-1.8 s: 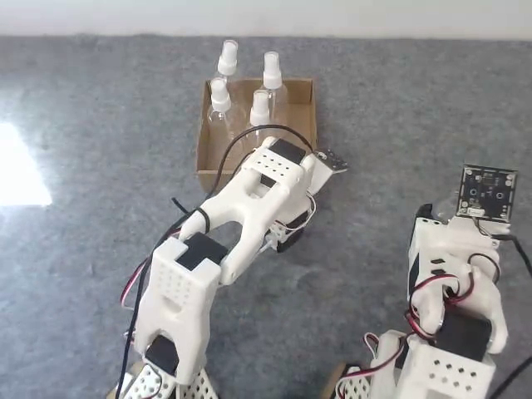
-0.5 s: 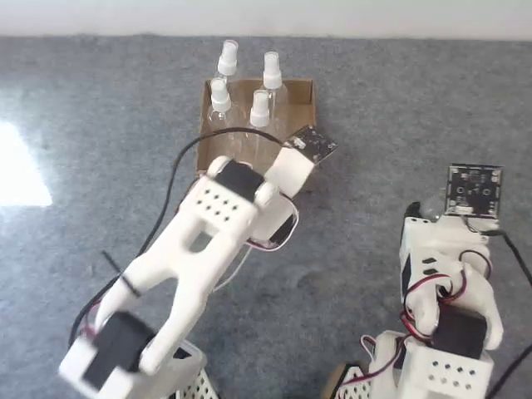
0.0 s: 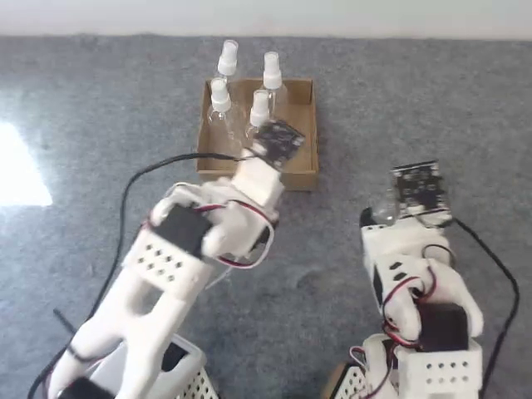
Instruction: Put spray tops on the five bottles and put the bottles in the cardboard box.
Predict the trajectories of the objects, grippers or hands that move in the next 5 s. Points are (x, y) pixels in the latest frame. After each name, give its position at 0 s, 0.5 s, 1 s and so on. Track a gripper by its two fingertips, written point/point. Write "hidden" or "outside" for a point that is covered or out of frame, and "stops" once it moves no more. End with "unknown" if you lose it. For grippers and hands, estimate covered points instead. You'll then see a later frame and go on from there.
white spray top with tube: hidden (207, 168) (172, 150) (134, 142) (114, 119) (101, 128) (132, 137) (159, 139) (183, 144) (205, 154) (223, 169)
clear plastic bottle: (394, 223) (341, 238) (303, 233) (268, 233) (249, 218) (251, 227) stops
left gripper: (245, 190)/(264, 199) (197, 168)/(220, 170) (160, 155)/(189, 151) (122, 145)/(153, 138) (106, 123)/(136, 113) (97, 131)/(127, 119) (129, 142)/(158, 129) (152, 142)/(183, 134) (173, 145)/(205, 140) (195, 153)/(225, 153) (212, 163)/(245, 168)
right gripper: (368, 208)/(409, 199) (314, 234)/(347, 211) (277, 232)/(310, 206) (237, 232)/(265, 197) (220, 219)/(249, 185) (221, 226)/(248, 196) (218, 221)/(245, 193) (217, 219)/(244, 191) (217, 220)/(244, 192) stops

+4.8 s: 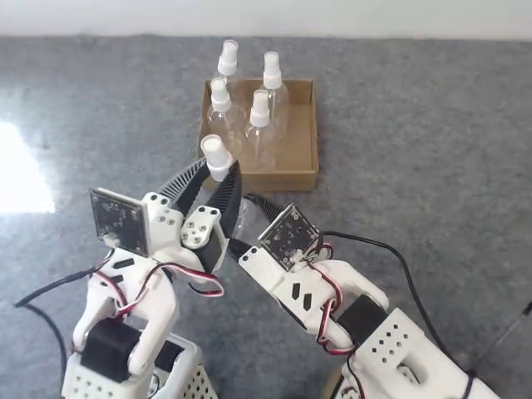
white spray top with tube: (219, 160) (230, 182) (239, 198) (239, 193) (243, 188) (241, 193) (231, 204) stops
clear plastic bottle: (252, 223) (254, 224) (257, 225) (259, 225) (265, 220) (265, 222) (260, 231) stops
left gripper: (208, 158)/(238, 160) (217, 169)/(255, 179) (221, 177)/(266, 192) (202, 169)/(250, 180) (176, 175)/(226, 182) (162, 175)/(213, 180) (185, 171)/(234, 180) (167, 169)/(218, 174) (163, 168)/(214, 171) (192, 170)/(240, 182) (174, 169)/(223, 176)
right gripper: (219, 223)/(244, 195) (223, 222)/(249, 192) (226, 221)/(252, 189) (228, 219)/(255, 189) (234, 213)/(262, 185) (234, 216)/(261, 189) (226, 228)/(251, 199) stops

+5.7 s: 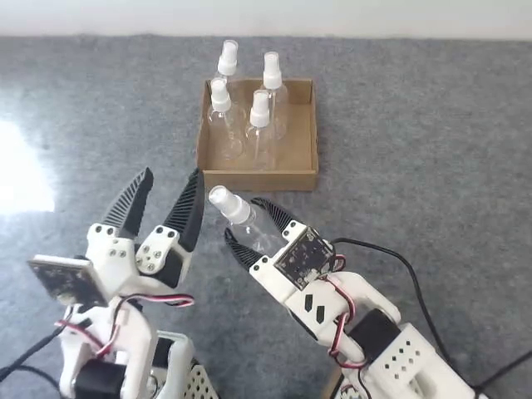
white spray top with tube: (230, 204) (230, 205) (230, 205) (230, 205) (232, 206) (234, 207) (241, 202) (256, 188) (262, 182) (262, 182) (271, 173)
clear plastic bottle: (260, 231) (260, 231) (260, 231) (260, 231) (260, 231) (260, 231) (265, 228) (275, 219) (278, 215) (278, 215) (284, 208)
left gripper: (150, 167)/(199, 167) (180, 167)/(229, 177) (183, 173)/(233, 181) (153, 166)/(203, 167) (167, 168)/(215, 172) (181, 169)/(228, 176) (163, 171)/(215, 177) (136, 176)/(185, 174) (137, 190)/(182, 185) (150, 202)/(191, 198) (156, 213)/(196, 209)
right gripper: (226, 228)/(251, 199) (226, 228)/(251, 199) (226, 228)/(251, 199) (226, 228)/(251, 199) (226, 228)/(251, 199) (226, 228)/(251, 199) (232, 222)/(257, 195) (244, 211)/(273, 186) (249, 207)/(279, 183) (249, 207)/(279, 183) (255, 198)/(288, 176)

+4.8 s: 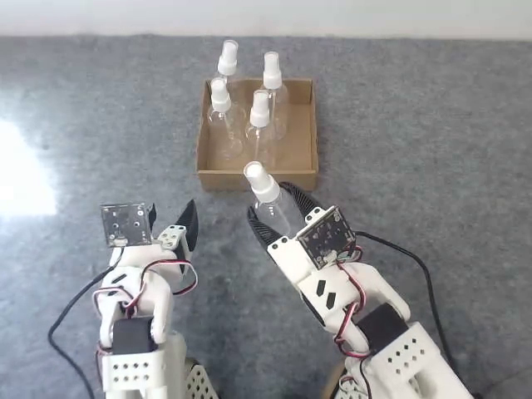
white spray top with tube: (262, 182) (285, 160) (297, 135) (298, 103) (300, 92) (305, 98) (309, 104) (310, 106) (311, 109) (311, 111) (310, 118)
clear plastic bottle: (278, 215) (293, 198) (298, 177) (298, 145) (300, 133) (303, 136) (306, 139) (306, 141) (305, 143) (305, 145) (305, 148)
left gripper: (154, 203)/(194, 199) (159, 227)/(198, 224) (160, 237)/(200, 234) stops
right gripper: (249, 207)/(279, 183) (263, 186)/(300, 165) (266, 159)/(312, 140) (268, 127)/(313, 110) (274, 115)/(314, 101) (280, 117)/(318, 107) (284, 120)/(320, 112) (285, 123)/(320, 115) (285, 125)/(319, 117) (285, 127)/(319, 119) (284, 131)/(318, 123)

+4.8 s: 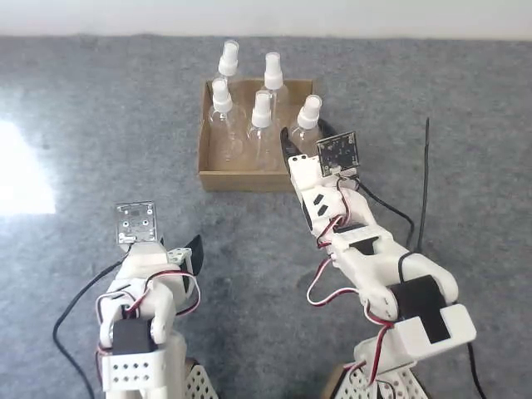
white spray top with tube: (310, 112) (311, 126) (311, 130) (313, 128) (313, 124) (310, 124) stops
right gripper: (284, 127)/(318, 119) (284, 136)/(318, 130) (286, 140)/(319, 132) (287, 140)/(321, 131) (287, 136)/(321, 130) (285, 138)/(319, 130) (287, 140)/(321, 131) (286, 142)/(324, 131) (286, 145)/(328, 131) (285, 145)/(335, 130) (284, 148)/(333, 133)

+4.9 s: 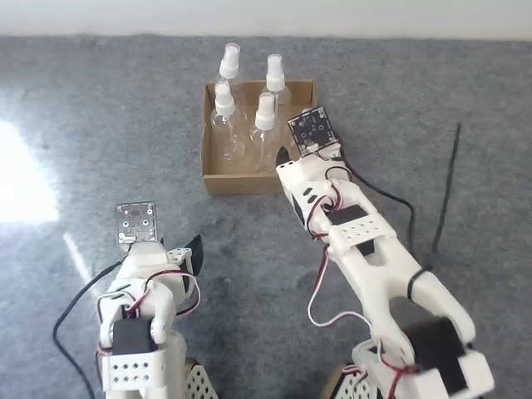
right gripper: (283, 146)/(332, 131) (287, 153)/(334, 137) (293, 163)/(333, 149) (300, 180)/(331, 168) (308, 198)/(330, 190) (315, 217)/(329, 212) (337, 220)/(349, 217) (337, 241)/(349, 239) (339, 266)/(352, 264) (340, 269)/(353, 268) (341, 273)/(354, 271)

